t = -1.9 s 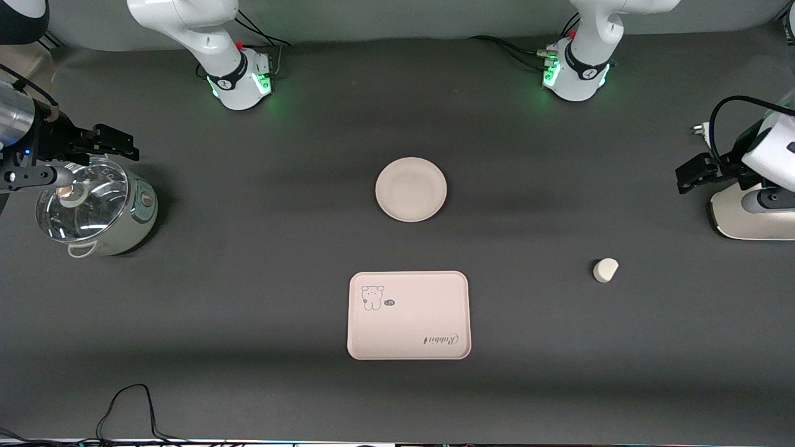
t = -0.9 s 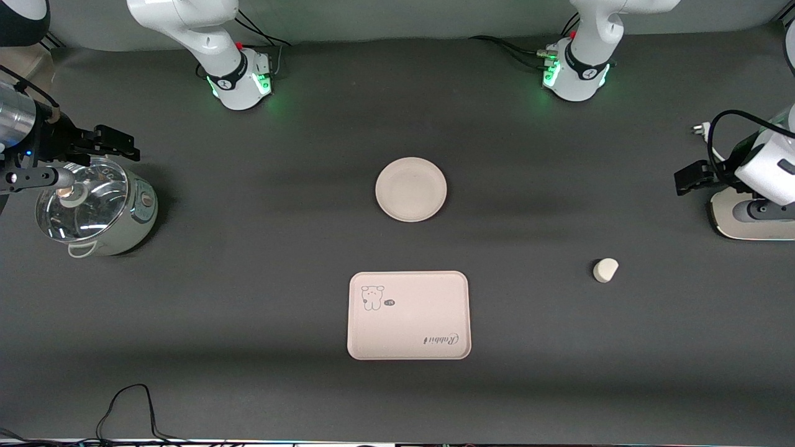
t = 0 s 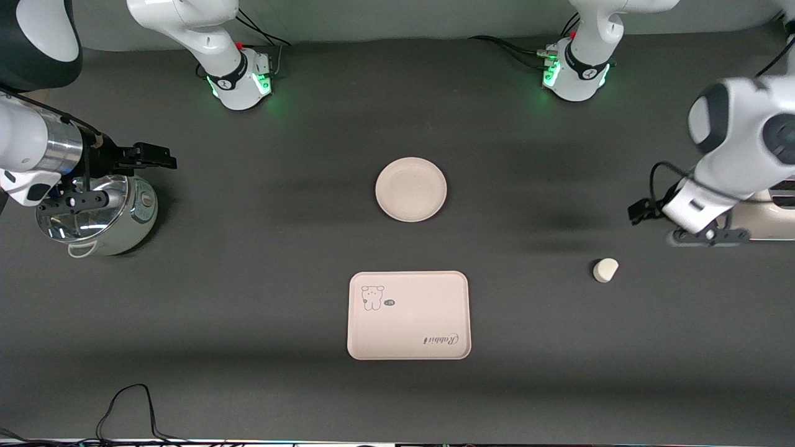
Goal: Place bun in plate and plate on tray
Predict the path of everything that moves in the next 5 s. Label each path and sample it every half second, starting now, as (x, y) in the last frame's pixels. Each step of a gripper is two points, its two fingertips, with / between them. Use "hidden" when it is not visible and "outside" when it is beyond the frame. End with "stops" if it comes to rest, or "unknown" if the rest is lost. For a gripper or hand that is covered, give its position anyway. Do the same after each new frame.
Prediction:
small white bun: (605, 269) hidden hidden hidden (658, 226) (681, 187) hidden hidden hidden hidden (426, 189)
robot's left gripper: (635, 221)/(677, 220) (602, 257)/(638, 258) (583, 262)/(610, 264) (596, 264)/(605, 265) (642, 221)/(655, 222) (676, 172)/(692, 172) (544, 188)/(559, 186) (436, 198)/(448, 193) (407, 194)/(418, 188) (400, 200)/(428, 186) (470, 244)/(502, 225)
robot's right gripper: (134, 171)/(174, 164) (139, 172)/(178, 166) (126, 178)/(170, 172) (156, 179)/(197, 174) (241, 193)/(278, 187) (277, 199)/(312, 192) (294, 207)/(328, 200) (316, 209)/(348, 204) (330, 209)/(360, 203) (349, 205)/(378, 199) (361, 200)/(389, 194)

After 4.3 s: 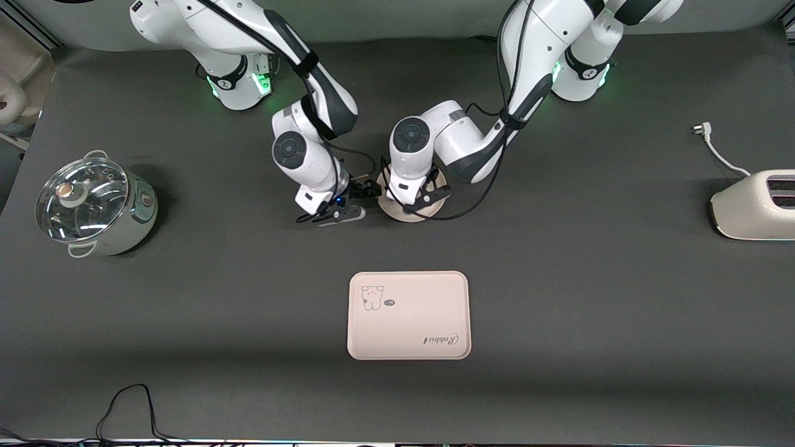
small white bun: hidden (426, 189) (426, 189) (430, 192) (433, 196) (437, 212) (432, 272) (429, 316) (433, 324) stops
round beige plate: (411, 189) (411, 189) (411, 189) (415, 192) (419, 195) (418, 212) (413, 271) (411, 314) (417, 320) stops
robot's left gripper: (401, 196)/(422, 185) (429, 224)/(459, 207) (557, 268)/(591, 249) (635, 270)/(672, 253) (652, 241)/(697, 226) (658, 225)/(705, 211) (664, 202)/(714, 189) (659, 198)/(709, 187) (666, 196)/(718, 190) (665, 200)/(718, 195) (657, 204)/(709, 200)
robot's right gripper: (345, 205)/(374, 199) (356, 202)/(385, 196) (368, 200)/(387, 196) (379, 199)/(380, 199) (382, 199)/(384, 199) (374, 210)/(376, 209) (375, 275)/(376, 275) (370, 322)/(372, 322) (376, 319)/(384, 319) (363, 320)/(394, 318) (279, 299)/(317, 293)

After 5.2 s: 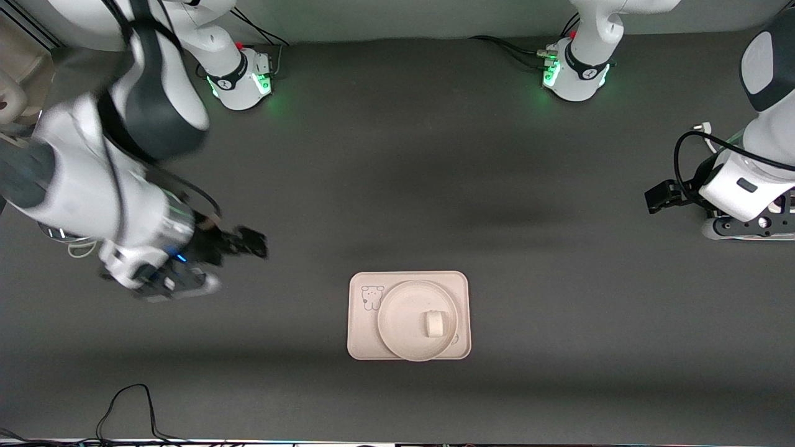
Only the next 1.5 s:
robot's right gripper: (219, 258)/(262, 251) (119, 190)/(168, 185) (99, 190)/(144, 187) (102, 185)/(148, 181)

